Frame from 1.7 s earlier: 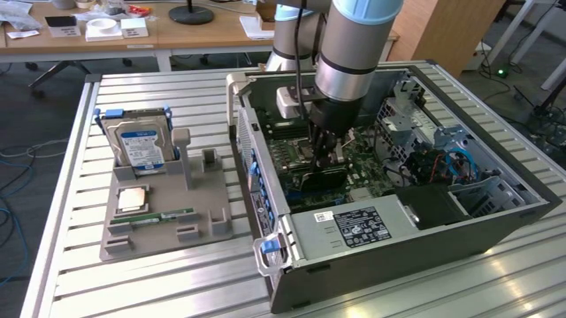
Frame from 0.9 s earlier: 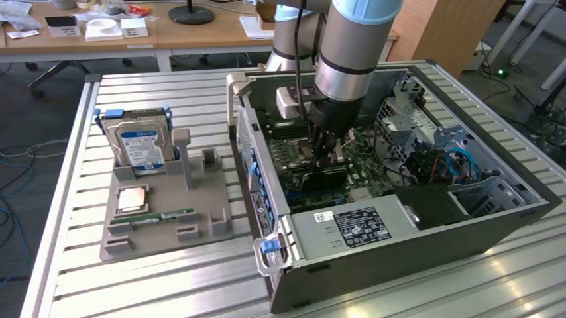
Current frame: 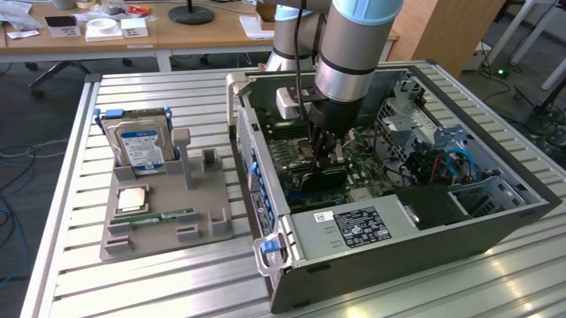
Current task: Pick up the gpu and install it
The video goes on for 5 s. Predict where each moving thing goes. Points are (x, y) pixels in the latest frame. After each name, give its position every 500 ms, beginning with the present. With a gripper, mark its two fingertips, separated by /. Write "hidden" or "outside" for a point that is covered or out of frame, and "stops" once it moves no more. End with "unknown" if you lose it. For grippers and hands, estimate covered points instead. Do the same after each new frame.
gripper: (313, 170)/(313, 170) (313, 170)/(313, 170) (313, 170)/(314, 170) (313, 170)/(314, 170) (314, 170)/(314, 170) (314, 170)/(314, 170) (314, 170)/(314, 170) (314, 168)/(314, 169) (315, 165)/(315, 165) (317, 160)/(317, 160) (318, 154)/(319, 154)

